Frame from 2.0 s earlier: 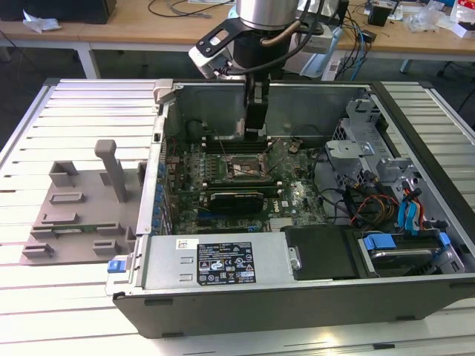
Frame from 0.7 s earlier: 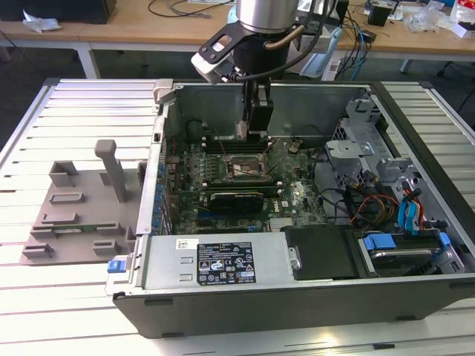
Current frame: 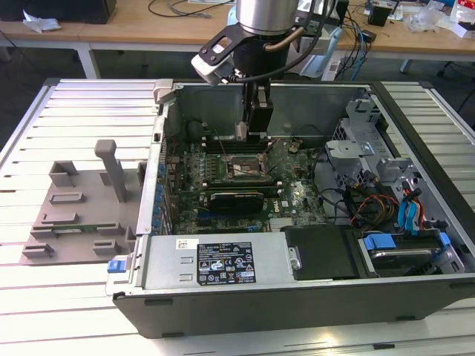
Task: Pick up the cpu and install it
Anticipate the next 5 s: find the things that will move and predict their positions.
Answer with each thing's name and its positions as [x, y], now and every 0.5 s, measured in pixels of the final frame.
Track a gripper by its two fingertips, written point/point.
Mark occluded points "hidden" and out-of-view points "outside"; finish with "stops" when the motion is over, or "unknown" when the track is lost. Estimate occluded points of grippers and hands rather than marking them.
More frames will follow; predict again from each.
silver square CPU: [249, 131] [249, 132] [249, 132] [249, 133] [249, 134] [249, 134] [249, 136] [249, 137] [249, 138] stops
gripper: [252, 142]/[249, 126] [251, 143]/[248, 126] [251, 143]/[248, 127] [251, 144]/[248, 127] [251, 144]/[248, 128] [251, 145]/[248, 128] [251, 146]/[248, 130] [251, 148]/[248, 131] [251, 149]/[248, 132] [250, 151]/[248, 134] [250, 153]/[247, 136]

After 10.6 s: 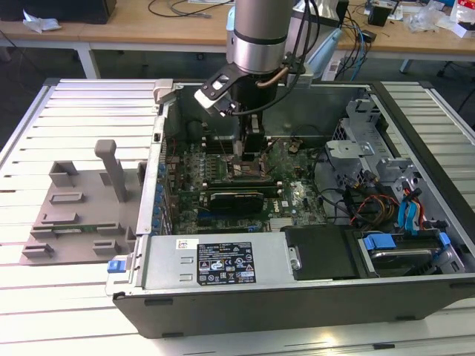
silver square CPU: [245, 149] [245, 150] [245, 152] [244, 153] [244, 154] [244, 155] [244, 156] stops
gripper: [247, 159]/[244, 144] [247, 161]/[244, 145] [247, 162]/[244, 146] [246, 164]/[244, 148] [246, 165]/[244, 149] [246, 165]/[244, 149] [246, 165]/[243, 150] [246, 167]/[244, 151] stops

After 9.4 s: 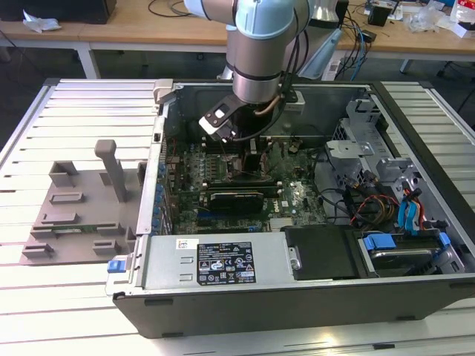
gripper: [246, 176]/[244, 159] [246, 173]/[244, 156] [246, 169]/[244, 160] [245, 166]/[245, 166] [244, 166]/[244, 166] [247, 166]/[247, 166] [249, 165]/[249, 165] [249, 158]/[249, 158] [250, 156]/[250, 156] [250, 156]/[250, 155] [251, 144]/[251, 144]

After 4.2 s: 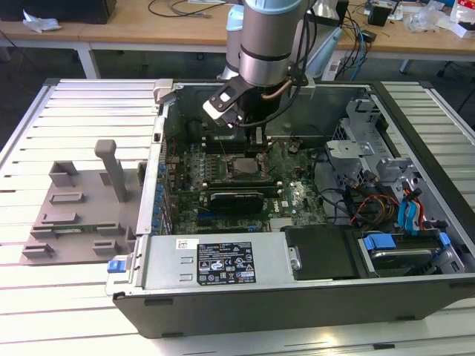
gripper: [250, 156]/[250, 156] [250, 155]/[250, 155] [251, 142]/[251, 142] [252, 138]/[252, 138] [252, 134]/[252, 134] [253, 129]/[253, 129] [253, 126]/[253, 125] [253, 126]/[253, 125] [255, 126]/[255, 125] [261, 126]/[261, 125] [269, 126]/[269, 125]

